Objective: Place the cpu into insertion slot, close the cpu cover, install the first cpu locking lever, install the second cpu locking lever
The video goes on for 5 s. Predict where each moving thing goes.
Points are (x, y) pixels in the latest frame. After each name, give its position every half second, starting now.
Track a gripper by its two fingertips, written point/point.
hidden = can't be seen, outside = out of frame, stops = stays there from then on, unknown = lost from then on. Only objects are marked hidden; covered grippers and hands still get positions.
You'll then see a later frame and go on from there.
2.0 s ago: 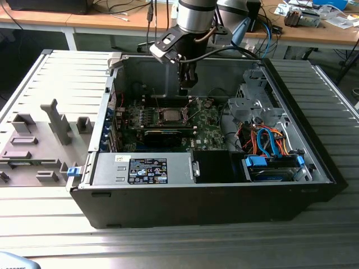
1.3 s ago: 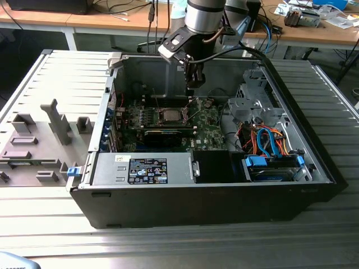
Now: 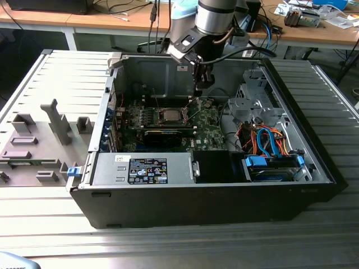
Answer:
gripper: (197, 97)/(197, 97) (197, 97)/(197, 97) (199, 98)/(199, 98) (199, 98)/(199, 98) (200, 98)/(200, 98) (201, 98)/(201, 98) (202, 99)/(202, 99) (203, 99)/(203, 99) stops

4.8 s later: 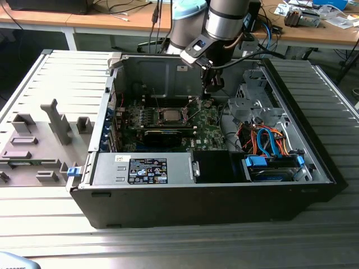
gripper: (205, 100)/(205, 100) (205, 101)/(205, 101) (206, 102)/(206, 102) (206, 102)/(206, 102) (205, 104)/(205, 104) (205, 105)/(205, 105) (202, 105)/(202, 105) (200, 105)/(200, 105) (197, 105)/(197, 105) (195, 105)/(195, 105) (194, 105)/(194, 105)

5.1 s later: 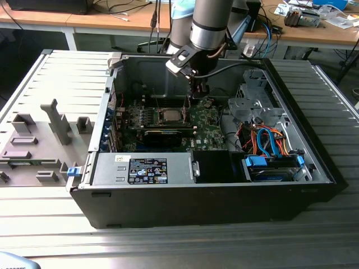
metal CPU socket cover: (186, 106) (186, 106) (185, 106) (184, 106) (172, 114) stops
gripper: (194, 105)/(193, 105) (193, 105)/(193, 105) (192, 105)/(192, 105) (191, 105)/(191, 105) (191, 105)/(191, 105) (190, 105)/(190, 105) (189, 105)/(189, 105) (187, 105)/(187, 105) stops

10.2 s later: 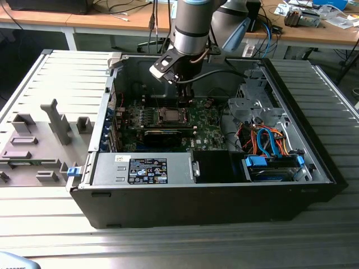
gripper: (181, 108)/(181, 108) (180, 109)/(180, 109) (179, 109)/(179, 109) (179, 109)/(179, 109) (178, 110)/(178, 110) (177, 110)/(177, 110) (177, 111)/(177, 111) (176, 111)/(176, 111) stops

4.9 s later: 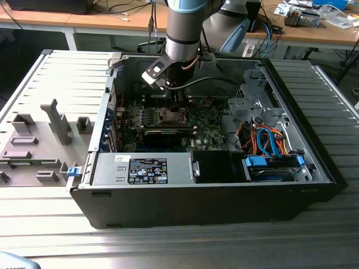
gripper: (175, 112)/(175, 112) (174, 113)/(174, 113) (174, 113)/(174, 113) (174, 113)/(174, 113) (174, 113)/(174, 113) (174, 114)/(174, 114) (172, 114)/(172, 114) (168, 114)/(167, 114) stops

